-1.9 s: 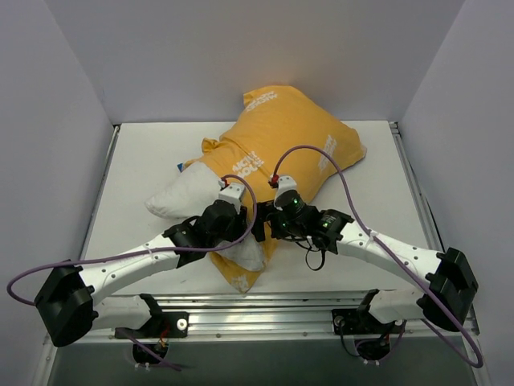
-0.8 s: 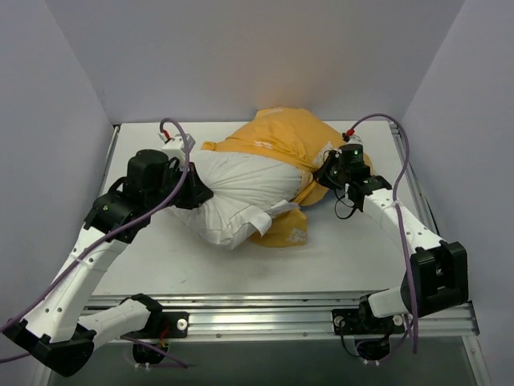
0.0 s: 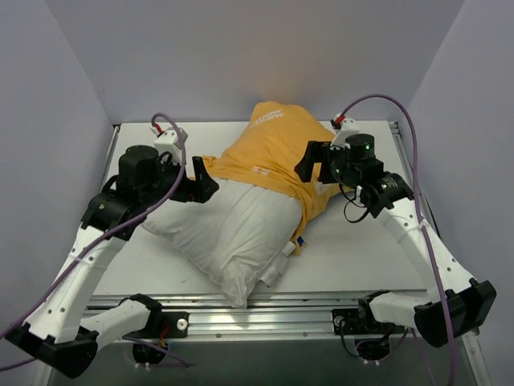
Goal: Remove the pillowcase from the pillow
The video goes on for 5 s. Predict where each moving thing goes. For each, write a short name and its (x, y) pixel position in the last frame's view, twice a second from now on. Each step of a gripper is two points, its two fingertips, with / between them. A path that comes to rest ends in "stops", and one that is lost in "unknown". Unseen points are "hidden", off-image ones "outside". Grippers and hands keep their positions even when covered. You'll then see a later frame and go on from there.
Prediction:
white pillow: (254, 198) (255, 201) (257, 201) (255, 200) (252, 203) (249, 205) (245, 205) (247, 203) (244, 199) (246, 199) (244, 213)
orange pillowcase: (281, 158) (295, 161) (299, 161) (313, 173) (312, 176) (309, 179) (303, 168) (307, 170) (303, 169) (308, 161) (304, 162)
robot's left gripper: (192, 183)/(218, 186) (200, 191)/(224, 192) (213, 195)/(214, 195) (204, 189)/(204, 189) (185, 194)/(203, 194) (230, 205)/(255, 226) (248, 228)/(269, 244) (250, 223)/(251, 223) (241, 214)/(241, 214) (221, 200)/(221, 200) (208, 216)/(232, 222)
robot's right gripper: (295, 169)/(318, 168) (230, 163)/(251, 149) (242, 165)/(242, 165) (304, 142)/(304, 142) (282, 144)/(295, 144) (298, 159)/(324, 157) (299, 208)/(323, 207) (279, 227)/(301, 224) (274, 220)/(276, 219) (335, 168)/(335, 168) (347, 163)/(366, 172)

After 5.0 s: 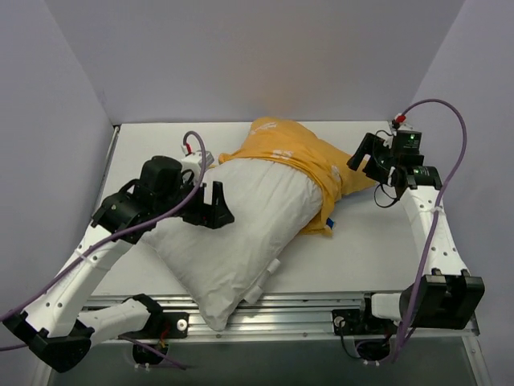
white pillow: (244, 214) (242, 217) (239, 225) (236, 234) (224, 228) (188, 212) (177, 194) (174, 168) (180, 190) (164, 189) (163, 189)
orange pillowcase: (304, 162) (304, 162) (302, 167) (303, 173) (322, 183) (340, 184) (350, 162) (352, 142) (331, 197) stops
robot's left gripper: (210, 212)/(234, 218) (206, 170)/(231, 172) (233, 181)/(233, 181) (230, 184)/(230, 184) (217, 180)/(217, 180) (177, 187)/(177, 187) (171, 164)/(172, 164) (176, 123)/(176, 123) (156, 166)/(174, 158) (66, 128)/(107, 114) outside/(37, 129)
robot's right gripper: (348, 162)/(368, 171) (308, 147)/(333, 145) (252, 141)/(273, 130) (248, 161)/(251, 158) (313, 136)/(313, 136) (394, 136)/(394, 136) (378, 91)/(378, 91) (369, 48)/(369, 48) (310, 182)/(322, 185) (391, 102)/(428, 115) (465, 114)/outside

